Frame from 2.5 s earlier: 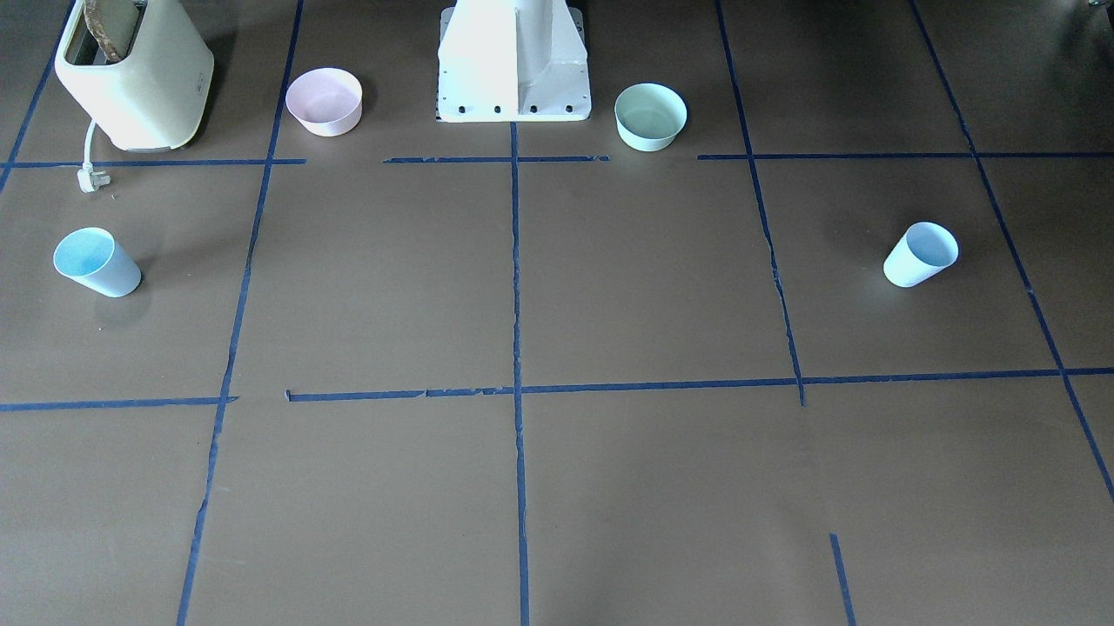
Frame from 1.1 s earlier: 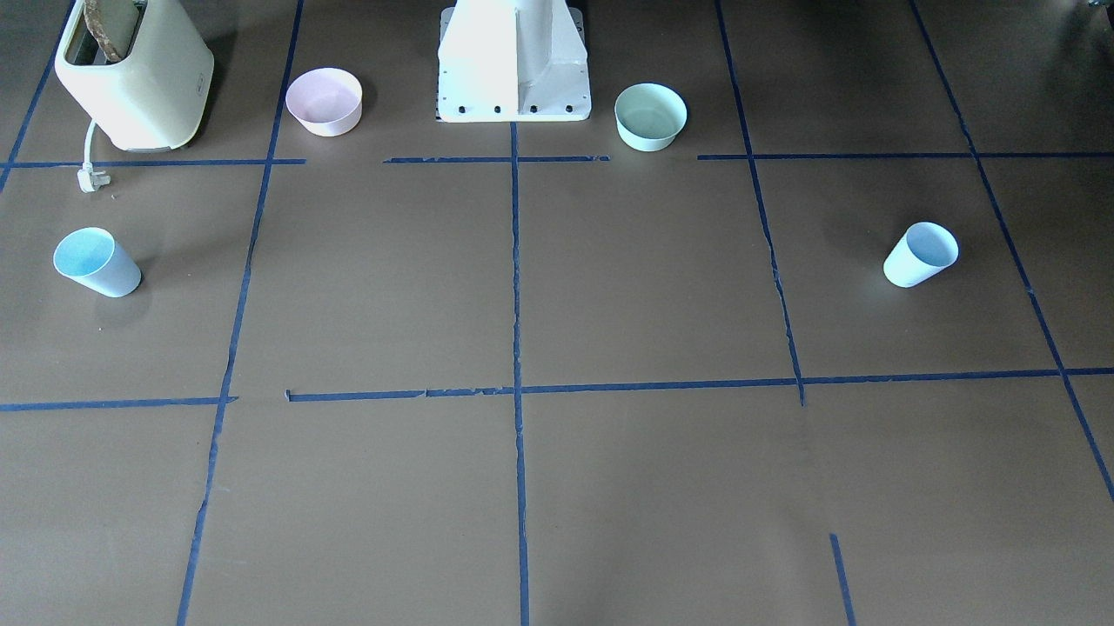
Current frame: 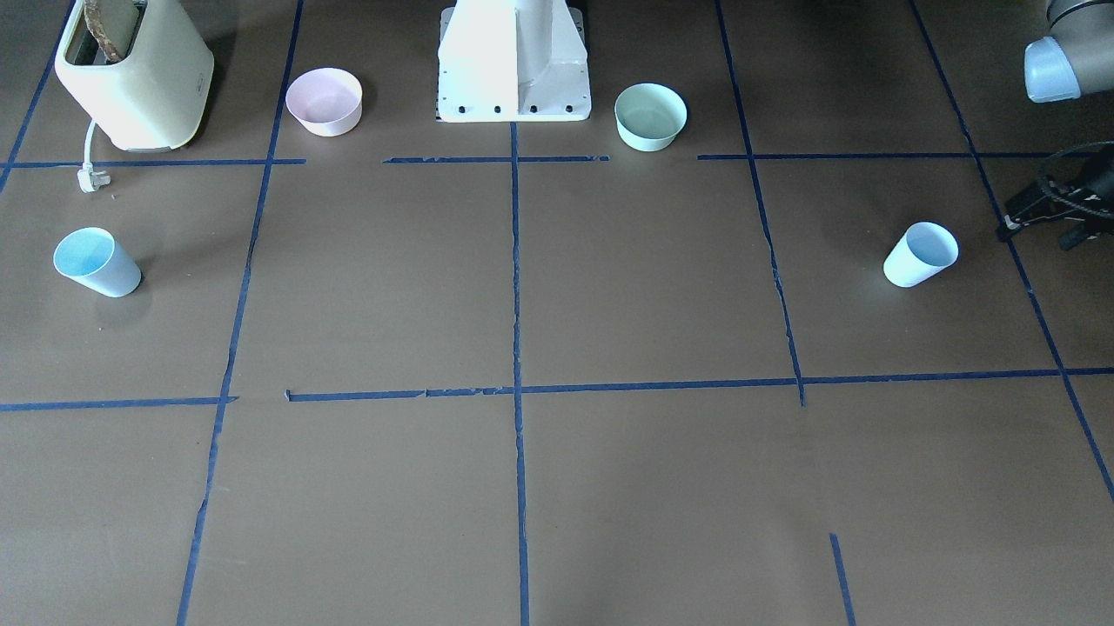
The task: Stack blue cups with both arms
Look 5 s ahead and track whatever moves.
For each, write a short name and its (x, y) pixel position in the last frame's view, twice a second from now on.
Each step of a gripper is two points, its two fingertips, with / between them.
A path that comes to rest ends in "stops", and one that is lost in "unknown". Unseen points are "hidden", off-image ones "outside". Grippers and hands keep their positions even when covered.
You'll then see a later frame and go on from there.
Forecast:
pale blue cup: (921, 254) (921, 254) (886, 250) (779, 239) (671, 234) (555, 280) (518, 294) stops
robot's left gripper: (995, 251)/(942, 250) (966, 254)/(926, 255) (939, 257)/(931, 258) (895, 235)/(893, 235) (678, 245)/(675, 245) (548, 301)/(546, 301) (541, 305)/(526, 306) (575, 281)/(510, 283) (748, 246)/(680, 238) (1051, 241)/(977, 223) outside

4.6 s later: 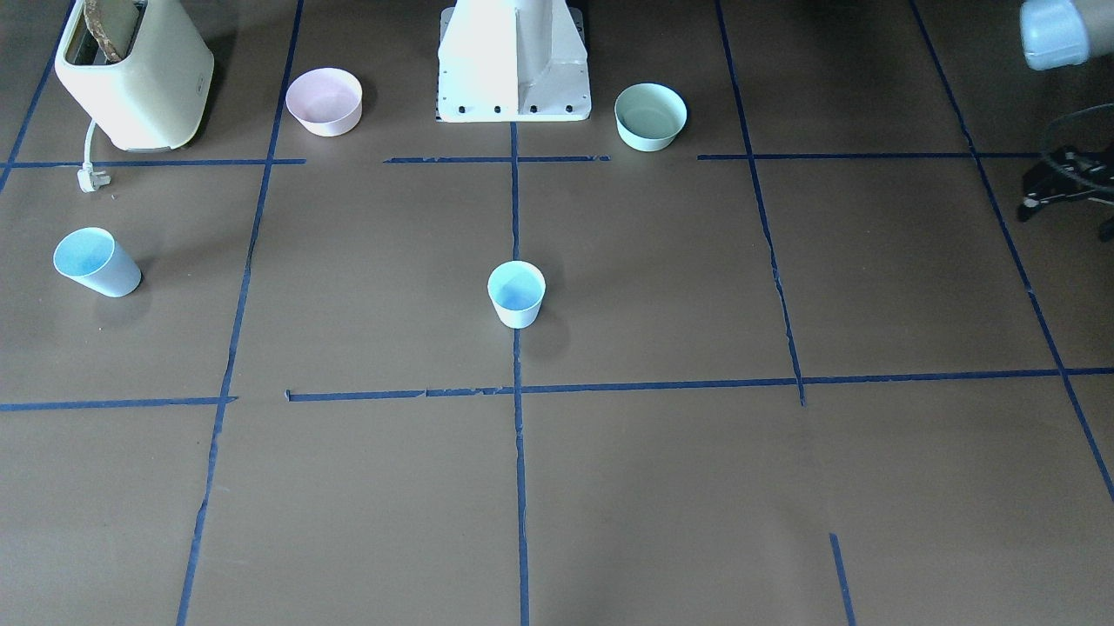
light blue cup: (97, 263) (97, 263) (97, 263) (97, 263) (98, 263) (99, 263) (101, 264) (107, 264) (238, 253) (368, 242) (499, 232)
robot's left gripper: (1100, 234)/(1026, 217) outside outside outside outside outside outside outside outside outside outside
robot's right gripper: outside outside (7, 254)/outside (76, 263)/(6, 276) (89, 253)/(21, 265) (93, 256)/(27, 267) (75, 266)/(63, 268) (83, 272)/(80, 273) (183, 284)/(180, 285) (371, 258)/(368, 258) (477, 227)/(474, 227)

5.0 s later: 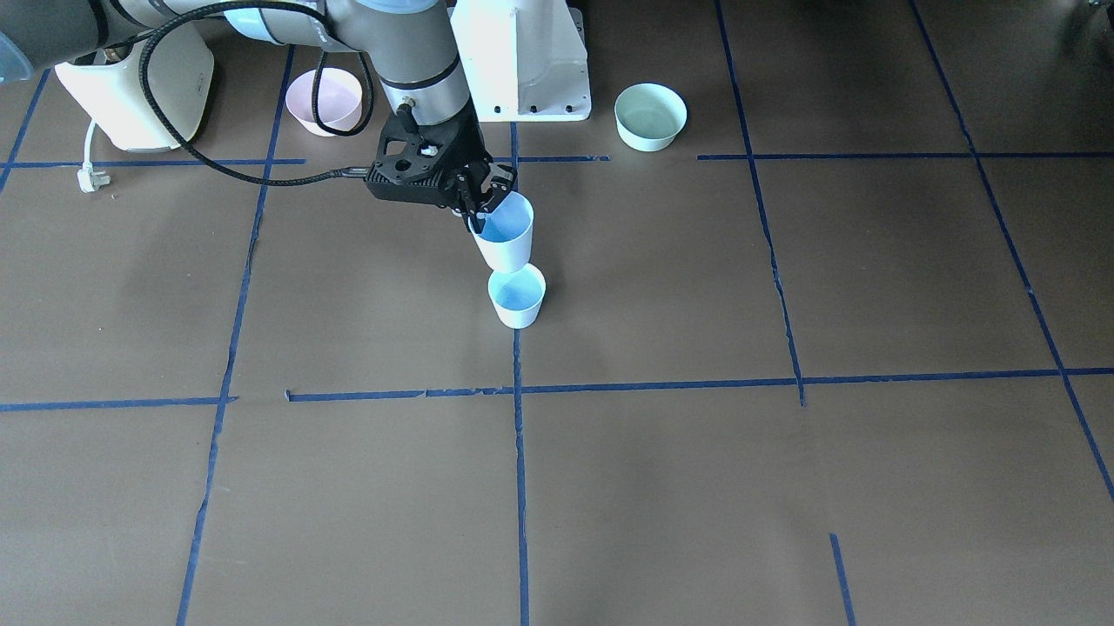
light blue cup: (503, 231) (510, 248) (515, 263) (515, 277) (515, 289) stops
robot's left gripper: outside outside outside outside outside outside/(1112, 164) stops
robot's right gripper: (478, 228)/(475, 227) (487, 253)/(484, 252) (492, 249)/(489, 249) (509, 251)/(467, 245) (449, 277)/(380, 272) (204, 297)/(126, 310) outside outside stops

